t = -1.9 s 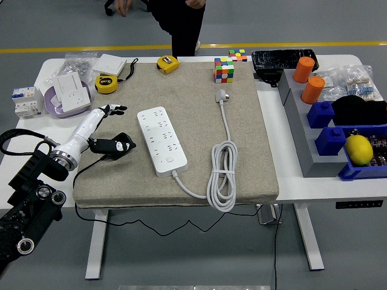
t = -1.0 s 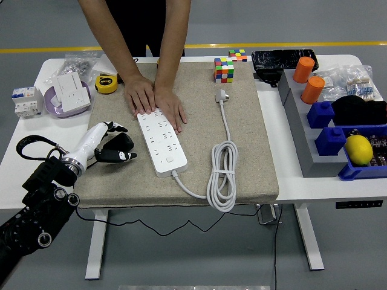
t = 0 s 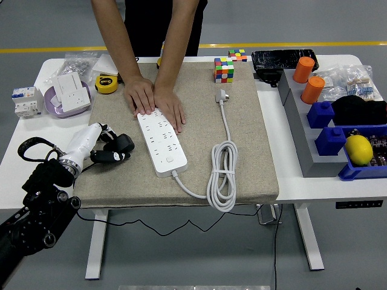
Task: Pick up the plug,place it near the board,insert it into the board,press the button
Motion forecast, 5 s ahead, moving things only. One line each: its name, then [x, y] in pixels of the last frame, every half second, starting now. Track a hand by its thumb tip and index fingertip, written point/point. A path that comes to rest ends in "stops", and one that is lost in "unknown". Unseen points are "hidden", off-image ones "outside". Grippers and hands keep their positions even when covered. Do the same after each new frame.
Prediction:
black power adapter plug: [119, 146] [118, 145] [119, 143] [127, 134] [142, 131] [145, 135] [142, 137] [140, 139] stops
white and black robot hand: [129, 156]/[117, 139] [129, 153]/[116, 138] [130, 151]/[117, 135] [137, 142]/[125, 125] [151, 141]/[142, 122] [153, 146]/[146, 125] [149, 147]/[143, 127] [148, 149]/[141, 128] [148, 150]/[141, 129] [148, 149]/[143, 129] [148, 148]/[145, 127]

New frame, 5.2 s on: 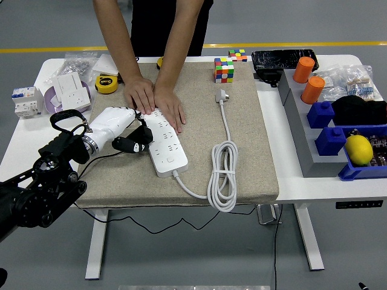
white and black robot hand: [148, 147]/[146, 126] [149, 147]/[149, 126] [145, 134]/[140, 114] [140, 112]/[124, 95] [149, 141]/[135, 126] [157, 149]/[141, 129] [166, 151]/[152, 129] [176, 152]/[163, 129] [180, 142]/[165, 114] [163, 156]/[145, 129] [167, 158]/[151, 129]

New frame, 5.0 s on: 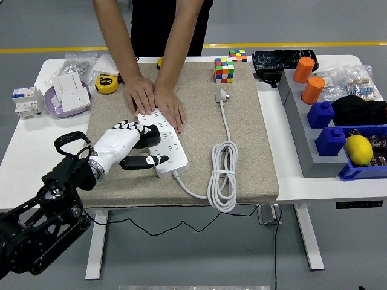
white and black robot hand: [167, 158]/[151, 129] [177, 147]/[162, 121] [184, 155]/[178, 135] [165, 164]/[175, 146] [160, 173]/[169, 159] [162, 172]/[171, 157] [162, 174]/[172, 160] [168, 163]/[178, 146] [158, 135]/[151, 114] [138, 138]/[126, 109] [155, 171]/[158, 146]

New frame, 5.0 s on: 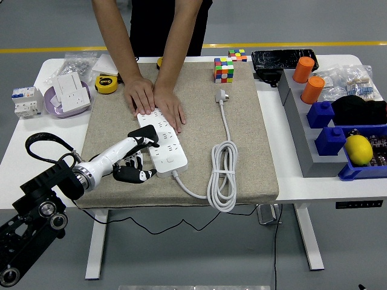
white and black robot hand: [155, 171]/[158, 146] [152, 163]/[161, 149] [162, 174]/[172, 152] [163, 179]/[174, 162] [164, 175]/[174, 158] [163, 176]/[174, 159] [163, 174]/[173, 157] [161, 174]/[172, 157] [167, 161]/[177, 146] [170, 104]/[174, 93] [152, 104]/[149, 90]

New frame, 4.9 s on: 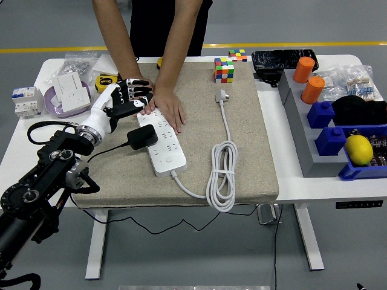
black power adapter plug: [142, 137] [142, 137] [142, 137] [142, 137] [142, 138] [141, 138] [139, 138] [134, 128] [111, 132] [119, 143] [120, 147]
white and black robot hand: [151, 95]/[149, 83] [154, 140]/[152, 117] [156, 147]/[151, 118] [150, 146]/[146, 123] [151, 145]/[147, 124] [152, 145]/[147, 126] [150, 147]/[145, 127] [145, 135]/[137, 117] [122, 138]/[113, 122] [133, 132]/[121, 117] [105, 100]/[103, 93]
human hand on the left: [151, 100]/[152, 111] [151, 100]/[152, 111] [151, 100]/[152, 111] [151, 100]/[152, 111] [151, 100]/[152, 111] [151, 100]/[152, 111] [151, 100]/[152, 111] [152, 100]/[153, 111] [153, 99]/[154, 110] [148, 99]/[141, 114] [147, 101]/[141, 114]
human hand on the right: [157, 109]/[175, 130] [157, 109]/[175, 130] [157, 109]/[175, 130] [157, 109]/[175, 130] [157, 109]/[175, 130] [157, 109]/[175, 130] [155, 109]/[175, 132] [155, 109]/[175, 133] [155, 108]/[175, 132] [145, 107]/[174, 127] [159, 106]/[185, 118]

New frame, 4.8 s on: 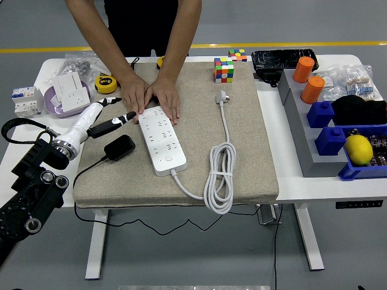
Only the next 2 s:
coiled white cord with plug: [218, 166] [219, 166] [222, 158] stops
white and black robot hand: [135, 113]/[121, 99] [60, 80]/[76, 83] [27, 94]/[49, 97] [24, 98]/[46, 101] [28, 100]/[49, 104]
human hand on the left: [147, 101]/[141, 114] [147, 101]/[141, 114] [148, 101]/[141, 114] [149, 100]/[141, 113] [143, 78]/[137, 85]
human hand on the right: [145, 106]/[171, 121] [181, 106]/[206, 115] [211, 96]/[225, 99] [173, 109]/[187, 123] [165, 41]/[172, 55]

